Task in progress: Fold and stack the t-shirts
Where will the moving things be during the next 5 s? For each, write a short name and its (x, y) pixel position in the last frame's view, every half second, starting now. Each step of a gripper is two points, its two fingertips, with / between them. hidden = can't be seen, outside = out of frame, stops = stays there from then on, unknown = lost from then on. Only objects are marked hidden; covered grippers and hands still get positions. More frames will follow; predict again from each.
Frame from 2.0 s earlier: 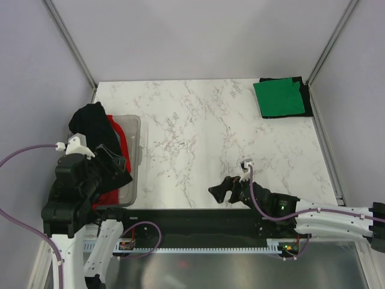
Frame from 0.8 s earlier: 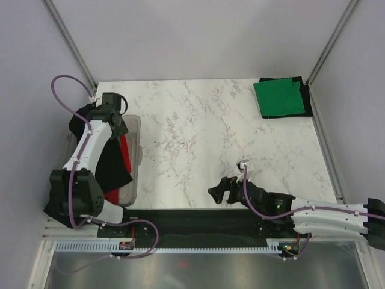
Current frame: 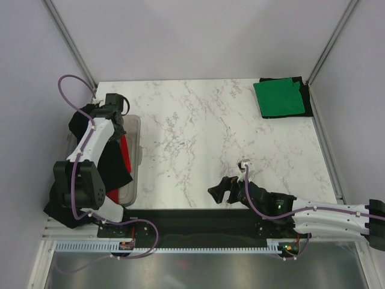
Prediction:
black t-shirt with blue star print: (91, 165) (101, 132) (187, 148) (192, 161) (190, 158) (189, 158) (193, 158) (200, 156) (212, 153) (220, 151) (220, 151)
robot's left gripper: (113, 140)/(113, 140) (113, 83)/(113, 83) (234, 98)/(234, 98) (236, 146)/(245, 147) (185, 141)/(200, 142) (172, 168)/(185, 169) (184, 169)/(184, 169) (182, 121)/(182, 121) (179, 120)/(186, 121) (189, 159)/(200, 162) (195, 171)/(211, 172)
robot's right gripper: (209, 190)/(224, 186) (209, 189)/(224, 186) (227, 179)/(239, 179) (230, 179)/(246, 181) (230, 174)/(249, 179) (230, 177)/(242, 180) (236, 177)/(236, 177) (263, 164)/(263, 164) (283, 158)/(283, 158) (271, 166)/(271, 166) (266, 168)/(266, 168)

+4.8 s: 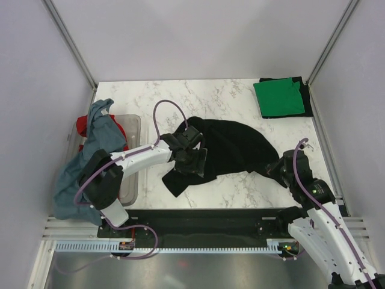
robot's left gripper: (187, 173)/(203, 175) (201, 170)/(215, 171) (186, 114)/(206, 116) (93, 114)/(118, 119) (151, 139)/(172, 143) (184, 171)/(200, 174) (203, 143)/(214, 157) (228, 164)/(226, 178) (186, 123)/(203, 132) (115, 101)/(137, 96) (248, 177)/(252, 196)
robot's right gripper: (268, 167)/(268, 167) (265, 169)/(265, 169) (265, 169)/(265, 169) (263, 168)/(263, 168) (262, 169)/(262, 169) (261, 172)/(261, 172) (260, 171)/(260, 171) (260, 170)/(260, 170) (260, 169)/(260, 169) (256, 169)/(256, 169) (257, 172)/(257, 172)

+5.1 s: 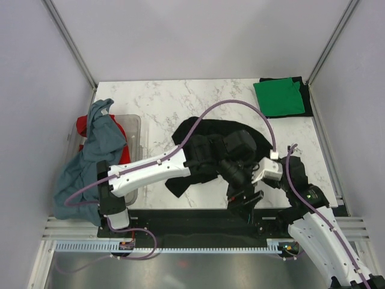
black t-shirt with blue star print: (220, 151) (220, 151) (220, 151) (220, 151) (220, 151) (220, 151) (222, 149) (223, 139) (234, 156) (236, 166) (231, 162)
robot's left gripper: (253, 199)/(251, 220) (200, 183)/(186, 216) (176, 143)/(191, 166) (161, 187)/(180, 190) (164, 192)/(180, 192) (180, 187)/(180, 187) (175, 161)/(175, 161) (124, 107)/(124, 107) (120, 99)/(120, 99) (74, 118)/(74, 118) (157, 80)/(157, 80)
robot's right gripper: (258, 173)/(258, 173) (258, 174)/(258, 174) (255, 173)/(255, 173) (257, 177)/(257, 177) (257, 177)/(257, 177) (257, 178)/(257, 178) (264, 155)/(264, 155) (342, 105)/(342, 105) (384, 116)/(384, 116) outside (300, 39)/(300, 39)

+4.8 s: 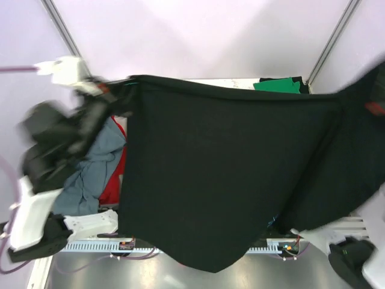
black t-shirt with blue star print: (238, 161) (217, 164) (216, 165) (216, 165) (216, 165) (216, 165) (218, 161) (218, 161) (218, 160) (220, 145) (220, 142)
red t-shirt: (106, 158) (106, 158) (106, 158) (106, 158) (106, 158) (106, 158) (106, 158) (106, 158) (102, 158) (99, 157) (98, 157)
clear plastic bin: (103, 160) (103, 160) (103, 160) (103, 160) (103, 160) (102, 160) (102, 160) (102, 160) (99, 160) (97, 158) (96, 157)
robot's left gripper: (139, 78)/(139, 78) (147, 115)/(163, 111) (149, 137)/(166, 132) (152, 161)/(168, 156) (154, 163)/(169, 158) (154, 164)/(168, 159) (153, 165)/(167, 160) (155, 170)/(169, 165) (161, 172)/(174, 167) (155, 148)/(167, 141) (151, 146)/(164, 138)
robot's right gripper: outside (242, 88)/(262, 85) (259, 103)/(280, 106) (265, 139)/(274, 141) (266, 148)/(270, 149) (275, 140)/(275, 140) (284, 121)/(297, 126) (275, 146)/(291, 155) (270, 151)/(284, 162) (281, 131)/(293, 142) (268, 127)/(285, 137)

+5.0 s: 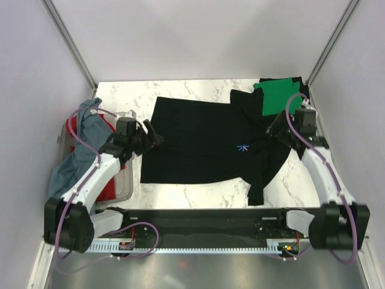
robot's left gripper: (151, 147)/(163, 139) (153, 174)/(166, 167) (151, 174)/(164, 167) (150, 176)/(163, 169) (148, 178)/(160, 170) (146, 180)/(158, 173) (144, 181)/(156, 174) (149, 178)/(149, 178) (151, 173)/(151, 173) (151, 149)/(151, 149) (156, 127)/(162, 125)
robot's right gripper: (268, 130)/(285, 140) (255, 167)/(269, 180) (262, 163)/(275, 177) (283, 157)/(294, 174) (257, 175)/(270, 187) (248, 189)/(250, 190) (258, 175)/(258, 175) (262, 178)/(262, 178) (263, 185)/(263, 185) (262, 164)/(262, 164) (264, 147)/(269, 149)

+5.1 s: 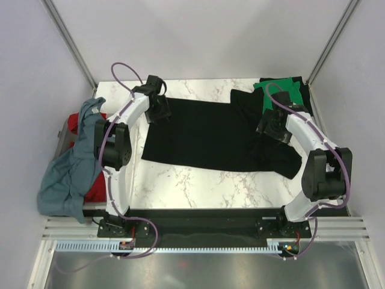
black t-shirt with blue star print: (224, 135) (223, 134) (223, 134) (223, 134) (222, 130) (223, 132) (224, 145) (227, 153) stops
robot's left gripper: (157, 124)/(169, 120) (144, 145)/(158, 139) (145, 165)/(157, 158) (146, 162)/(157, 155) (149, 146)/(149, 146) (140, 162)/(140, 162) (144, 175)/(144, 174) (130, 167)/(144, 154) (129, 164)/(145, 155) stops
robot's right gripper: (261, 135)/(279, 143) (273, 156)/(286, 169) (277, 166)/(286, 179) (286, 165)/(288, 169) (290, 156)/(290, 156) (300, 158)/(300, 158) (306, 167)/(306, 168) (294, 138)/(305, 156) (241, 85)/(259, 92) (243, 90)/(260, 92) (248, 94)/(260, 96)

